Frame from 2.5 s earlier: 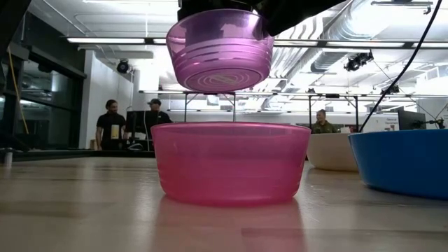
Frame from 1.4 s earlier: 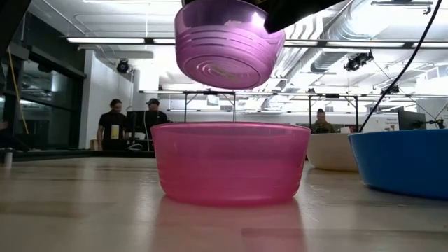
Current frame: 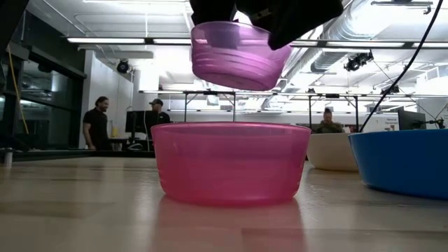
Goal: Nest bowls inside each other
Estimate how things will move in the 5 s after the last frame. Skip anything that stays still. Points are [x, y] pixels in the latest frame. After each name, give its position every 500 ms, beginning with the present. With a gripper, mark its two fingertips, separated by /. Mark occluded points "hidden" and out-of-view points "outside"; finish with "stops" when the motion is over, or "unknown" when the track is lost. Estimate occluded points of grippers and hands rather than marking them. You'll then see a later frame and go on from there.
purple translucent bowl: [241, 56] [242, 57] [245, 68] [254, 82] [267, 98] [283, 101] [312, 106] [341, 111] [351, 126] [352, 137] [351, 144]
robot's left gripper: [236, 62]/[236, 60] [237, 61]/[236, 60] [238, 62]/[237, 57] [224, 71]/[222, 66] [196, 79]/[192, 75] [182, 81]/[179, 77] [159, 104]/[155, 100] [163, 107]/[160, 104] [167, 106]/[164, 103] stops
robot's right gripper: [275, 46]/[275, 46] [277, 47]/[277, 47] [279, 48]/[279, 48] [283, 65]/[283, 65] [285, 83]/[285, 83] [300, 83]/[300, 83] [320, 68]/[320, 68] [342, 96]/[342, 96] [351, 113]/[351, 113] [352, 124]/[352, 124] [352, 130]/[352, 130]

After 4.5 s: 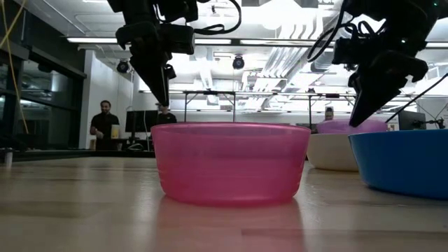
robot's left gripper: [168, 105]/[164, 102] [167, 106]/[165, 102] [168, 106]/[165, 102] [168, 105]/[165, 102] [168, 105]/[166, 102] [168, 105]/[166, 102] [169, 105]/[166, 102] [175, 103]/[174, 99] stops
robot's right gripper: [352, 124]/[352, 124] [352, 130]/[352, 130] [354, 131]/[354, 131] [352, 130]/[350, 130] [334, 113]/[332, 114] [341, 93]/[339, 98] [361, 54]/[358, 66] [376, 66]/[373, 72] [399, 106]/[396, 109] [416, 114]/[412, 116] [434, 134]/[428, 134]

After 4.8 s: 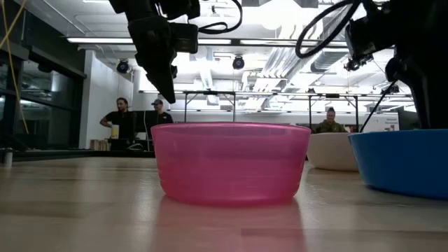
blue bowl: [423, 163] [423, 163] [422, 163] [423, 163] [406, 143] [376, 109] [350, 94] [338, 103] [344, 114] [351, 130] [350, 135]
robot's right gripper: [431, 128]/[426, 129] [427, 134]/[424, 133] [441, 147]/[436, 146] [438, 147]/[434, 146] [432, 145]/[432, 145] [381, 98]/[381, 98] [354, 88]/[354, 88] [344, 95]/[344, 95] [352, 114]/[352, 114] [359, 122]/[359, 122] [355, 121]/[355, 122]

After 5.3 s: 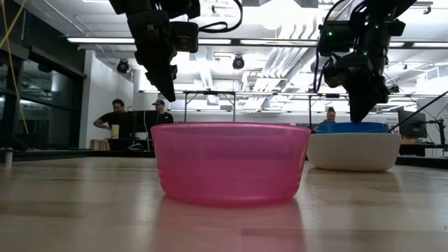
pink translucent bowl: [230, 163] [230, 163] [230, 163] [230, 163] [230, 163] [230, 163] [230, 163] [226, 162] [223, 162] stops
robot's left gripper: [174, 101]/[172, 95] [174, 101]/[172, 95] [174, 101]/[172, 96] [176, 100]/[175, 95] [180, 88]/[176, 80] [191, 89]/[186, 80] [206, 101]/[204, 90] [204, 104]/[205, 90] [191, 137]/[192, 125] [207, 120]/[209, 111] [191, 140]/[192, 134]
robot's right gripper: [355, 120]/[356, 122] [347, 119]/[350, 122] [335, 96]/[336, 103] [387, 79]/[384, 89] outside outside outside outside outside outside outside

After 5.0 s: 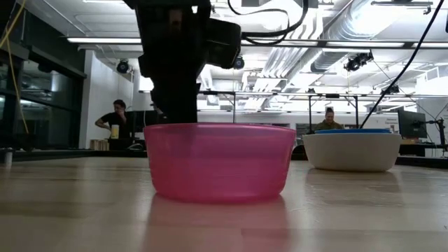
pink translucent bowl: [219, 162] [220, 162] [220, 162] [217, 161] [214, 161] [211, 161] [207, 161] [185, 145] [191, 149] [205, 106] [219, 92]
robot's left gripper: [191, 140]/[192, 134] [196, 138]/[196, 131] [195, 139]/[195, 133] [186, 145]/[189, 140] [166, 147]/[172, 141] [166, 148]/[173, 141] [167, 147]/[172, 143] [164, 142]/[164, 141] [174, 145]/[174, 145] [186, 103]/[186, 103] [207, 99]/[207, 99]
robot's right gripper: outside outside outside outside outside outside outside outside outside [389, 46]/[370, 59] [328, 14]/[313, 23]

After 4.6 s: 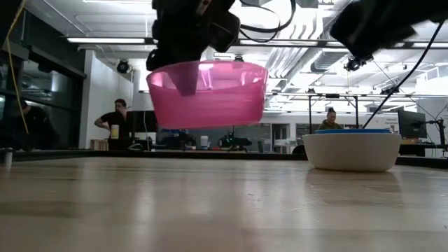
pink translucent bowl: [207, 94] [222, 92] [225, 86] [226, 79] [226, 72] [218, 78] [213, 83] [211, 67] [211, 54] [213, 51] [214, 65]
robot's left gripper: [189, 101]/[189, 101] [207, 99]/[207, 99] [208, 91]/[208, 91] [213, 89]/[213, 89] [210, 88]/[210, 88] [195, 94]/[195, 94] [205, 93]/[205, 93] [208, 86]/[208, 86] [214, 78]/[214, 78] [213, 75]/[213, 75] [203, 86]/[203, 86]
robot's right gripper: [373, 33]/[354, 46] [326, 18]/[311, 26] [305, 24]/[292, 29] [291, 35]/[279, 37] [283, 36]/[272, 37] [269, 58]/[259, 57] [273, 55]/[262, 54] [272, 40]/[259, 40] [272, 25]/[257, 25] [276, 31]/[262, 30] [277, 22]/[265, 23]

